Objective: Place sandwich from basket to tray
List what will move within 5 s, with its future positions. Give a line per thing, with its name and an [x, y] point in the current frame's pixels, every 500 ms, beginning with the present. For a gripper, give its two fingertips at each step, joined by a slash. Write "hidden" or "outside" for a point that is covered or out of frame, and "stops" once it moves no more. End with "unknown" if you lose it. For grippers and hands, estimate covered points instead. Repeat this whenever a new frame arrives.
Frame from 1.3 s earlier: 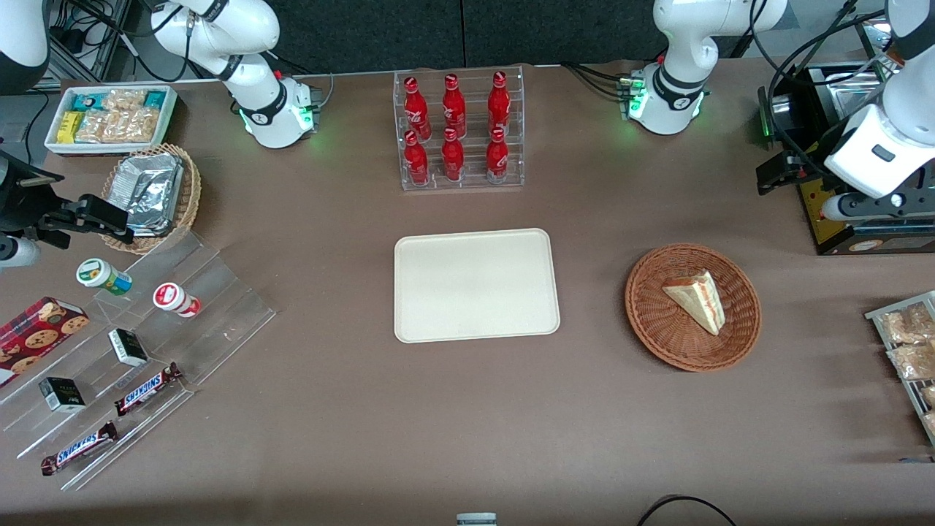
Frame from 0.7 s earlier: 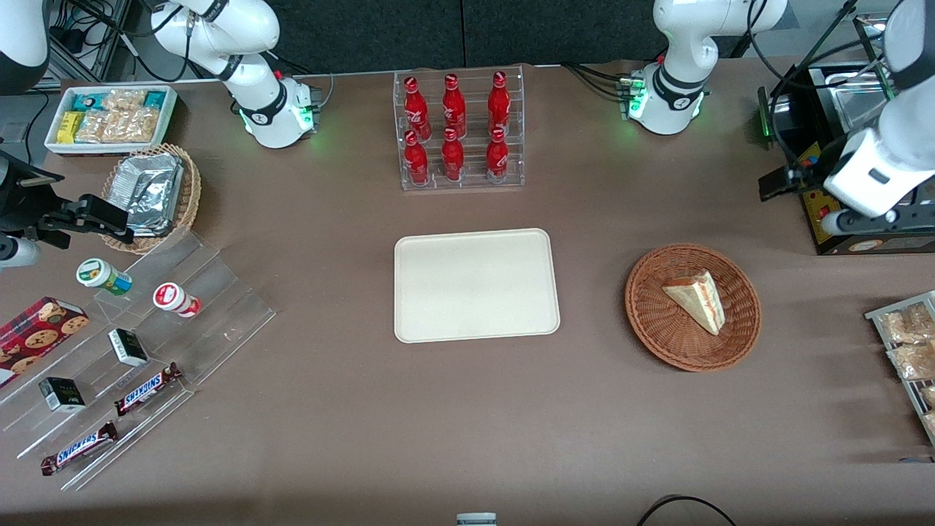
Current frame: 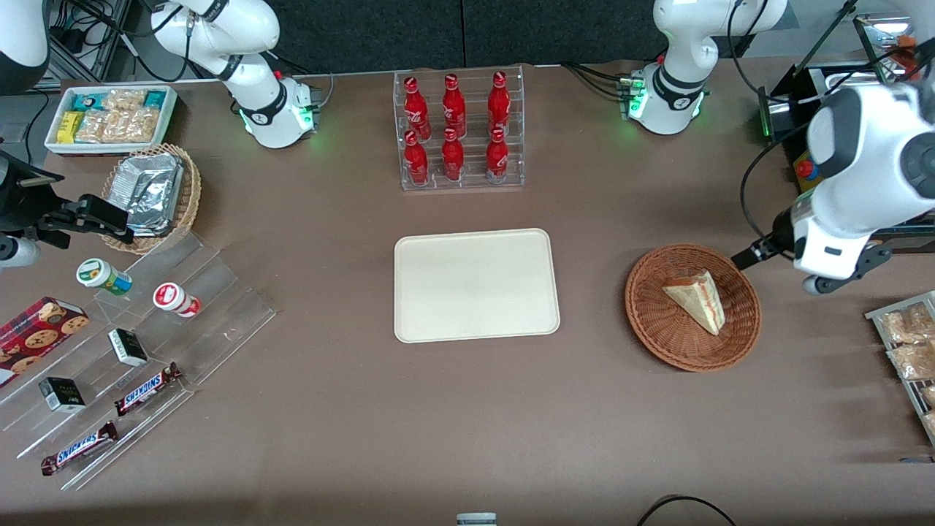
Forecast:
triangular sandwich: [698, 300] [698, 300] [698, 300] [698, 299] [690, 291] [681, 283] [647, 275] [572, 274] [518, 280] [502, 283] [487, 285]
gripper: [737, 264]/[776, 241] [710, 295]/[740, 266] [693, 297]/[721, 270] [689, 301]/[716, 275] [691, 296]/[706, 280] [700, 275]/[708, 267] [650, 258]/[657, 254] [558, 245]/[565, 242] [502, 257]/[509, 256] [481, 267]/[488, 266] [481, 271]/[487, 271]

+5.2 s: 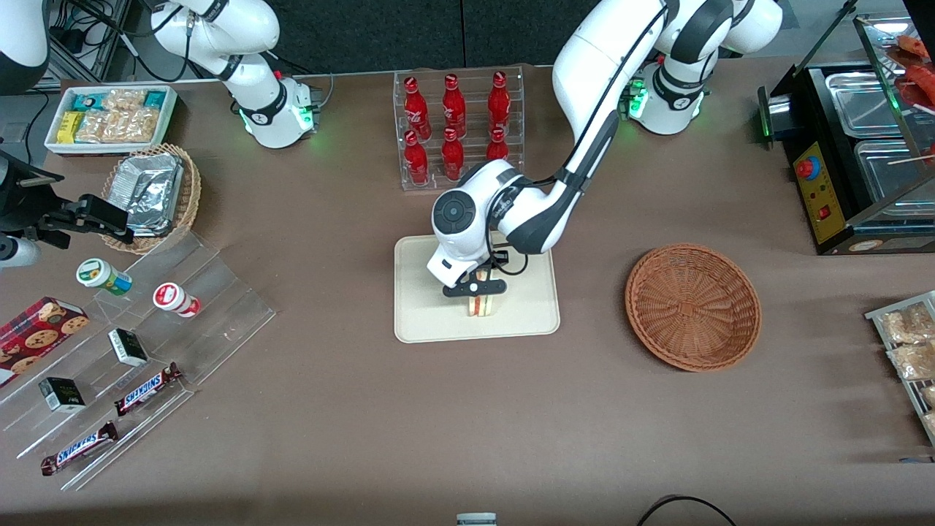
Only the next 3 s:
gripper: [479, 271]/[485, 271] [468, 273]/[498, 270] [459, 270]/[498, 264] [504, 274]/[547, 262] [582, 290]/[627, 275] [676, 263]/[728, 253] [743, 196]/[801, 193]

